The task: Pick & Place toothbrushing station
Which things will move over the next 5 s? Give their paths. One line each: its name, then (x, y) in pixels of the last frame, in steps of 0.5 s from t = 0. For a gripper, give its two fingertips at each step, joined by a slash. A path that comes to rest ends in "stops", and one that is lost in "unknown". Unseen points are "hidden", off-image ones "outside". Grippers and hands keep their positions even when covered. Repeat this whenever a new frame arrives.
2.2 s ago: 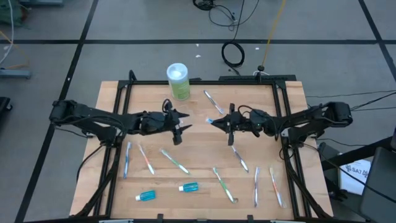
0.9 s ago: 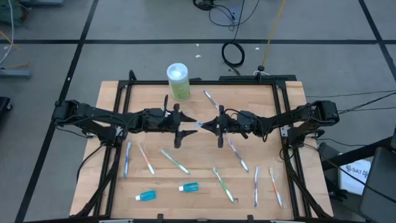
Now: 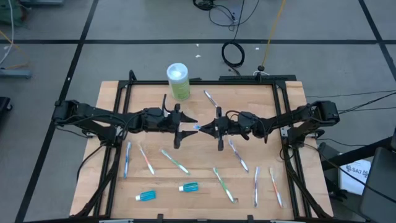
blue and white toothbrush: (197, 129) (197, 128) (197, 128) (196, 127) (196, 127) (199, 125) (192, 111) (184, 106) (181, 105) stops
robot's left gripper: (197, 122)/(198, 131) (198, 121)/(198, 131) (198, 122)/(198, 130) (198, 125)/(198, 128) (197, 125)/(197, 128) (195, 121)/(195, 124) (187, 107)/(188, 109) (178, 98)/(180, 100) (177, 99)/(179, 101) (180, 101)/(181, 103) (177, 97)/(180, 100)
robot's right gripper: (199, 129)/(199, 128) (199, 128)/(199, 127) (199, 128)/(199, 127) (199, 128)/(199, 127) (200, 130)/(200, 126) (210, 132)/(210, 126) stops

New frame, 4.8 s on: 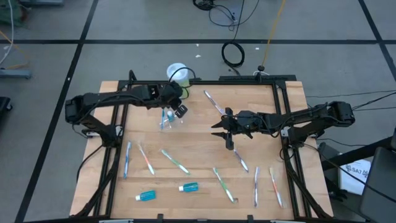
robot's left gripper: (178, 99)/(180, 101) (176, 93)/(181, 99) (177, 86)/(183, 94) (163, 113)/(167, 122) (151, 138)/(153, 148) (148, 156)/(149, 166) (137, 155)/(144, 160) (129, 159)/(137, 163) (124, 160)/(133, 160) (123, 156)/(132, 156) (127, 156)/(133, 156)

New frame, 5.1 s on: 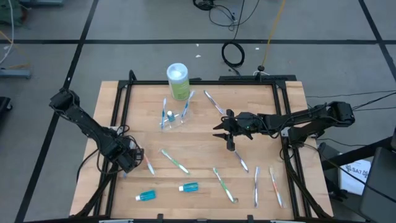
blue and white toothbrush: (128, 160) (132, 156) (136, 149) (141, 144) (152, 133) (165, 121) (160, 112) (157, 112) (160, 114) (162, 116) (163, 115)
robot's left gripper: (128, 156)/(133, 156) (131, 155)/(131, 155) (136, 146)/(137, 146) (142, 141)/(143, 141) (157, 130)/(158, 131) (168, 115)/(169, 116) (162, 105)/(163, 106) (159, 108)/(160, 108) (161, 110)/(162, 111) (164, 113)/(165, 113) (165, 113)/(166, 114)

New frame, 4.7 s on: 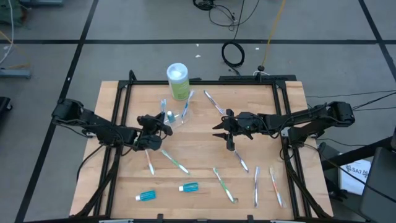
robot's left gripper: (164, 113)/(165, 113) (166, 113)/(167, 114) (166, 113)/(171, 115) (163, 106)/(167, 108) (165, 104)/(169, 105) (165, 104)/(169, 106) (168, 106)/(168, 106) (165, 110)/(165, 110) (164, 112)/(165, 113) (163, 112)/(167, 115) (173, 131)/(174, 137)

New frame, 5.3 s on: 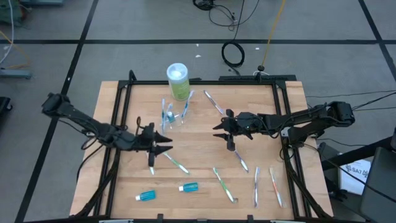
small teal mouthwash bottle: (146, 196) (146, 196) (146, 196) (146, 196) (145, 195) (144, 195) (149, 191) (159, 182) (172, 157) (186, 136) (194, 122)
robot's left gripper: (173, 142)/(173, 148) (166, 165)/(166, 170) (157, 178)/(157, 182) (143, 185)/(144, 192) (136, 195)/(137, 201) (139, 194)/(139, 200) (139, 194)/(140, 198) (152, 181)/(152, 186) (169, 155)/(169, 159) (184, 131)/(184, 135) (191, 117)/(192, 121)
robot's right gripper: (213, 135)/(213, 129) (210, 131)/(210, 125) (211, 110)/(213, 105) (212, 105)/(214, 100) (212, 105)/(214, 100) (212, 105)/(214, 100) (212, 105)/(214, 100) (212, 105)/(214, 100) (211, 107)/(213, 103) (206, 126)/(206, 118) (202, 125)/(204, 116)

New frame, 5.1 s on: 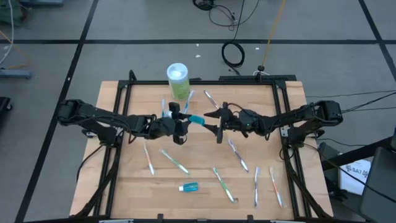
small teal mouthwash bottle: (195, 119) (196, 114) (196, 112) (196, 109) (196, 107) (196, 107) (198, 103) (205, 102) (212, 107) (213, 111) (213, 113)
robot's left gripper: (192, 115)/(192, 120) (193, 111)/(193, 115) (192, 109)/(193, 113) (192, 107)/(192, 111) (192, 104)/(193, 109) (190, 99)/(193, 109) (189, 101)/(192, 111) (179, 94)/(185, 104) (184, 102)/(185, 114) (196, 107)/(197, 117) (204, 106)/(205, 116)
robot's right gripper: (202, 124)/(204, 115) (200, 119)/(203, 110) (199, 115)/(202, 106) (200, 112)/(202, 107) (200, 111)/(202, 107) (201, 110)/(203, 106) (203, 107)/(205, 104) (210, 106)/(211, 103) (217, 111)/(218, 107) (219, 115)/(220, 110) (220, 116)/(220, 111)

